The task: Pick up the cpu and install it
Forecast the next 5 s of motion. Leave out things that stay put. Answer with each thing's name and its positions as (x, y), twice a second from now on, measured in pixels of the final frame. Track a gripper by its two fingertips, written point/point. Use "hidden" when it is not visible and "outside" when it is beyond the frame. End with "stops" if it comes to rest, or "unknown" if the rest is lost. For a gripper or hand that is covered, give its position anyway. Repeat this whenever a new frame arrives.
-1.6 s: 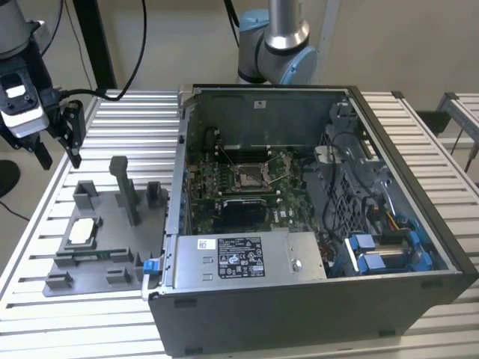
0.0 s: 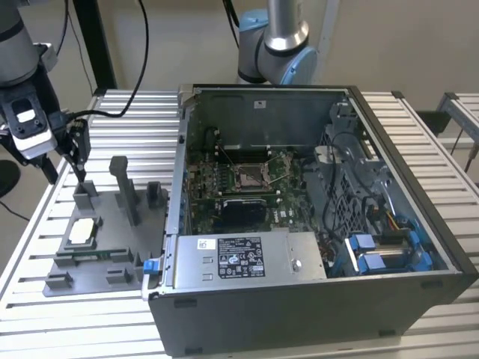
gripper: (50, 144)/(0, 145) (50, 145)/(1, 145) (51, 148)/(3, 148) (53, 152)/(5, 152) (55, 155)/(8, 156) (57, 158)/(10, 159) (59, 163)/(12, 163) (60, 167)/(14, 167) (61, 171)/(15, 172) (62, 176)/(16, 176) (63, 178)/(18, 179)

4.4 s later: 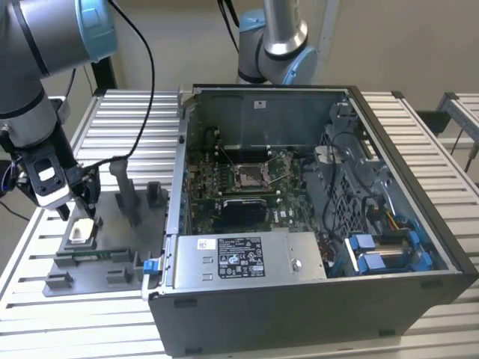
gripper: (62, 175)/(16, 176) (63, 178)/(18, 179) (64, 180)/(19, 180) (64, 180)/(19, 181) (64, 181)/(19, 182) (64, 182)/(20, 183) (64, 184)/(19, 185) stops

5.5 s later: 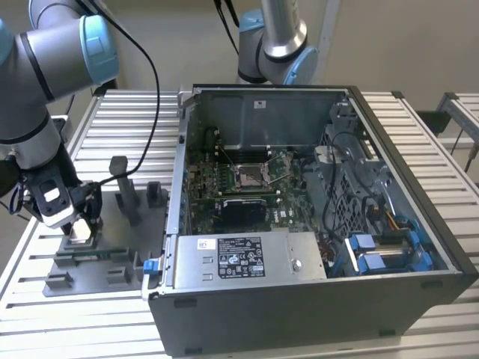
silver CPU chip: (82, 230) (82, 230) (82, 230) (82, 230) (82, 230) (79, 228) (77, 225) (75, 221) (72, 218) (69, 215) (66, 209)
gripper: (64, 187)/(19, 189) (64, 187)/(19, 189) (45, 192)/(45, 192) (45, 192)/(45, 192) (45, 192)/(45, 192) (43, 190)/(43, 190) (40, 188)/(40, 188) (38, 185)/(38, 185) (36, 182)/(36, 182) (34, 179)/(34, 179) (31, 175)/(31, 175)

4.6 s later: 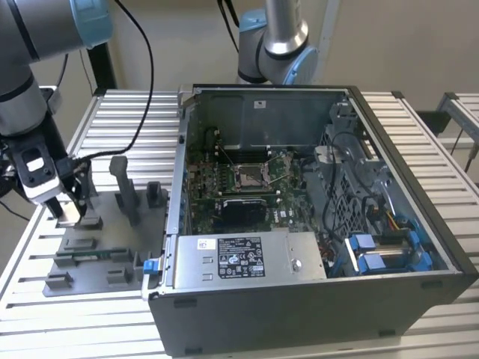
silver CPU chip: (69, 214) (66, 208) (62, 203) (58, 197) (53, 188) (48, 179) (43, 168) (37, 158) (32, 147) (26, 136) (21, 126)
gripper: (33, 178)/(33, 178) (30, 174)/(30, 174) (26, 169)/(26, 169) (22, 163)/(22, 163) (16, 156)/(16, 156) (11, 149)/(11, 149) (5, 141)/(5, 141) outside outside outside outside

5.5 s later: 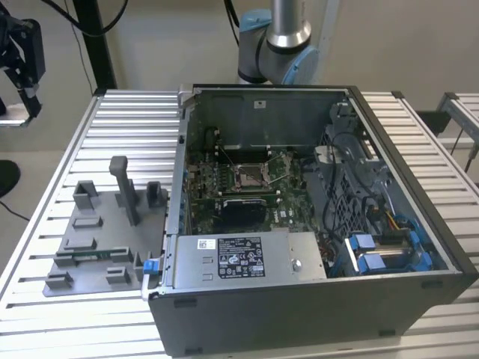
silver CPU chip: (15, 115) (25, 115) (35, 115) (45, 115) (59, 115) (73, 115) (88, 115) (100, 115) (111, 114) (121, 114) (131, 114)
gripper: outside outside outside outside (11, 96)/(11, 96) (26, 97)/(26, 97) (42, 97)/(42, 97) (56, 97)/(56, 97) (67, 98)/(67, 98) (78, 98)/(78, 98) (89, 98)/(89, 98)

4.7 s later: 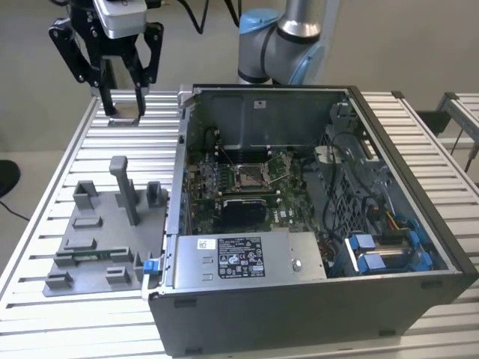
silver CPU chip: (125, 114) (135, 114) (145, 114) (154, 114) (166, 113) (177, 113) (180, 113) (189, 113) (200, 112) (212, 111) (223, 111)
gripper: (82, 98)/(82, 98) (94, 98)/(94, 98) (104, 99)/(104, 99) (115, 99)/(115, 99) (129, 100)/(129, 100) (141, 100)/(141, 100) (143, 100)/(143, 100) (150, 100)/(150, 100) (164, 101)/(164, 101) (177, 101)/(177, 101) (190, 101)/(190, 101)

